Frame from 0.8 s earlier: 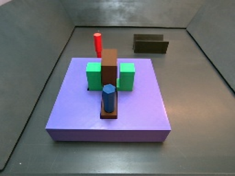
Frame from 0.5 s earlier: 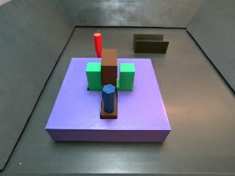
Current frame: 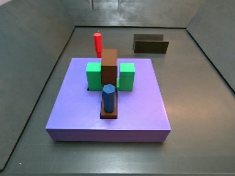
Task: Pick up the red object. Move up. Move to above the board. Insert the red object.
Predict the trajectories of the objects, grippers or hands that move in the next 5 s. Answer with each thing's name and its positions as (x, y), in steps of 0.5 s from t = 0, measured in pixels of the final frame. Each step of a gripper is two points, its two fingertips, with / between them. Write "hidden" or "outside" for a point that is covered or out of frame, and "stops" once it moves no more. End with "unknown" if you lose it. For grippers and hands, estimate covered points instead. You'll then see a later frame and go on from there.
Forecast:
red cylindrical peg: (98, 47) (98, 47) (98, 47) (98, 47) (98, 47) (98, 47) (96, 48) (93, 49) (90, 49) (89, 39) (84, 7)
gripper: (118, 10)/(93, 10) (114, 25)/(86, 25) (112, 42)/(86, 41) (108, 46)/(82, 45) (107, 46)/(82, 45) (106, 47)/(80, 46) (98, 48)/(86, 47) (96, 49)/(84, 48) (96, 48)/(85, 47) (96, 39)/(84, 39) (91, 2)/(77, 2)

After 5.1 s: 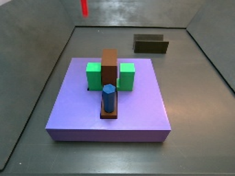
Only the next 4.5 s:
red cylindrical peg: (83, 0) hidden hidden (117, 0) (123, 0) (120, 14) (116, 26) (111, 39) (112, 49) (113, 57)
gripper: outside outside outside outside outside (130, 11)/(114, 9) (122, 39)/(110, 35) (119, 44)/(106, 39) (121, 48)/(108, 44) (121, 59)/(110, 53)

